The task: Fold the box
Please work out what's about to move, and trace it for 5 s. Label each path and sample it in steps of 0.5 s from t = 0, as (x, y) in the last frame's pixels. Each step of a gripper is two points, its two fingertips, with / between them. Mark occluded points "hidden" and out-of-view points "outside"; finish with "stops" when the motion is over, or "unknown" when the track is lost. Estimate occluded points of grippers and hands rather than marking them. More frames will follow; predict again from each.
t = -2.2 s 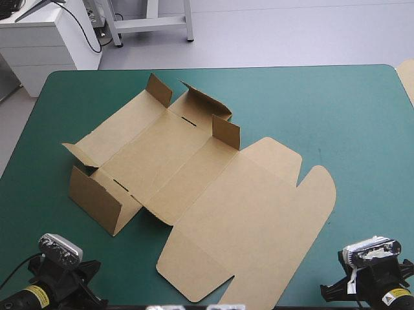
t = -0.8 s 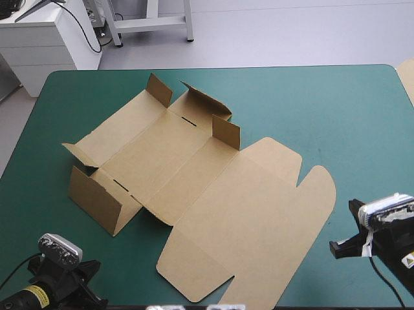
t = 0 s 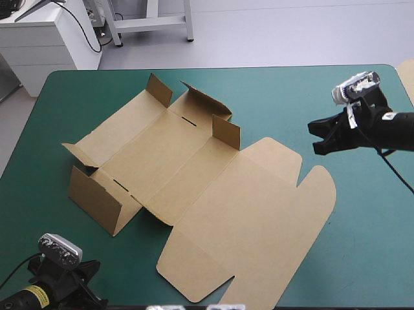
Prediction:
brown cardboard box: (206, 189) (206, 189) (206, 189) (206, 188) (209, 188) (210, 196) (212, 203) (213, 206) stops
right gripper: (309, 129)/(309, 124) (247, 127)/(246, 121) (235, 138)/(234, 130) (226, 136)/(226, 131) (224, 133)/(225, 130) (216, 135)/(218, 132) (208, 137)/(210, 134) (208, 142)/(210, 138) (208, 144)/(207, 126) (225, 112)/(224, 97) (268, 108)/(270, 95)

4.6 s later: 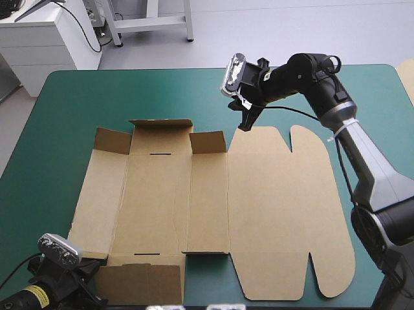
left gripper: (100, 263)/(96, 267) (100, 263)/(96, 267) (100, 263)/(96, 267) (100, 263)/(96, 267) (103, 265)/(102, 269) (92, 234)/(93, 239) (98, 212)/(98, 216) (104, 191)/(104, 194) (92, 176)/(92, 179) (52, 172)/(52, 176) (67, 176)/(61, 185)
right gripper: (229, 107)/(228, 92) (275, 108)/(277, 96) (308, 143)/(310, 135) (335, 192)/(337, 188) (338, 234)/(342, 231) (338, 225)/(341, 222) (338, 223)/(341, 220) stops

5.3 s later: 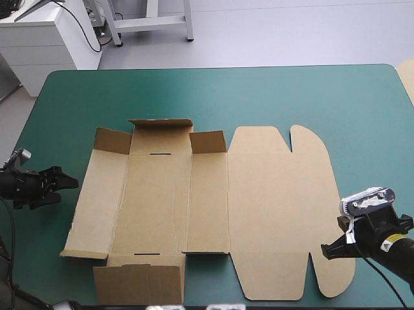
brown cardboard box: (213, 207) (213, 207) (214, 207) (216, 206) (218, 204) (236, 202) (254, 200) (249, 204) (243, 208) (237, 214) (236, 215)
left gripper: (78, 184)/(61, 198) (90, 193)/(76, 202) (102, 201)/(92, 206) (108, 201)/(102, 205) (113, 200)/(111, 203) (147, 165)/(145, 165) (183, 126)/(180, 124) (193, 124)/(191, 120) (202, 122)/(202, 117) (208, 127)/(208, 123) (210, 131)/(209, 126)
right gripper: (337, 220)/(340, 216) (337, 220)/(340, 216) (337, 220)/(340, 216) (337, 220)/(340, 216) (337, 220)/(340, 216) (345, 204)/(349, 201) (354, 188)/(358, 184) (359, 186)/(362, 182) (363, 185)/(367, 181) (361, 169)/(365, 164) (349, 137)/(351, 133)

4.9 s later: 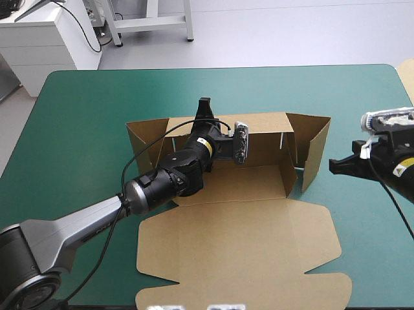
brown cardboard box: (236, 214) (236, 215) (236, 216) (235, 216) (234, 216) (233, 216) (232, 216) (232, 216) (232, 215) (242, 217) (247, 218)
left gripper: (210, 130)/(210, 125) (210, 133)/(209, 128) (210, 134)/(209, 129) (210, 134)/(209, 129) (210, 134)/(210, 130) (210, 134)/(210, 130) (209, 134)/(209, 130) (208, 134)/(208, 129) (208, 139)/(207, 127) (219, 156)/(215, 133) (230, 172)/(228, 154)
right gripper: (353, 146)/(355, 141) (339, 113)/(341, 109) (319, 104)/(320, 100) (308, 116)/(308, 112) (302, 133)/(302, 129) (297, 166)/(299, 159) (288, 167)/(294, 161) (278, 164)/(290, 161) (277, 159)/(288, 157) (281, 153)/(288, 151) (283, 150)/(289, 148)

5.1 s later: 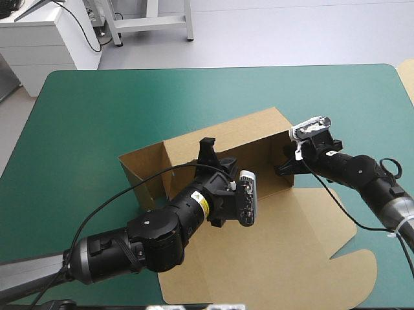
brown cardboard box: (247, 218) (247, 218) (248, 217) (258, 210) (259, 201) (255, 193) (254, 190) (256, 183) (260, 174) (264, 164) (266, 160)
left gripper: (232, 174)/(230, 158) (219, 159)/(215, 146) (161, 113)/(156, 118) (124, 110)/(121, 116) (112, 108)/(110, 115) (113, 108)/(110, 115) (85, 123)/(84, 127) (91, 132)/(90, 136) (101, 129)/(101, 133) (112, 127)/(111, 131) (131, 124)/(130, 128)
right gripper: (283, 150)/(289, 148) (284, 150)/(290, 148) (284, 150)/(290, 148) (298, 145)/(304, 143) (299, 132)/(306, 131) (288, 120)/(304, 117) (285, 122)/(308, 116) (288, 122)/(310, 117) (298, 113)/(313, 109) (308, 103)/(317, 101) (315, 98)/(322, 97)

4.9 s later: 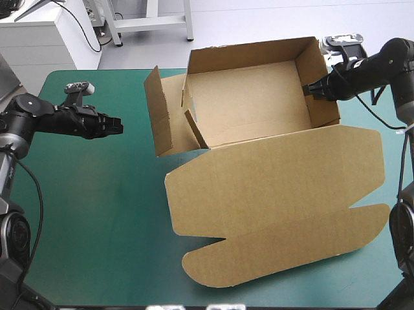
brown cardboard box: (268, 158) (260, 163) (265, 159) (259, 154) (262, 152) (252, 149) (243, 147) (235, 166) (234, 184) (232, 194) (230, 194)
left gripper: (123, 127)/(122, 130) (151, 118)/(151, 121) (176, 107)/(176, 110) (183, 102)/(183, 106) (193, 103)/(193, 108) (200, 101)/(193, 107) (185, 98)/(174, 103) (176, 114)/(168, 117) (175, 132)/(169, 134) (174, 141)/(167, 140) (174, 135)/(160, 134)
right gripper: (317, 97)/(324, 96) (309, 101)/(316, 100) (313, 100)/(320, 99) (301, 97)/(309, 96) (303, 97)/(310, 96) (298, 96)/(306, 94) (291, 96)/(298, 95) (282, 112)/(289, 111) (277, 128)/(284, 127) (271, 136)/(282, 134) (265, 135)/(285, 131)

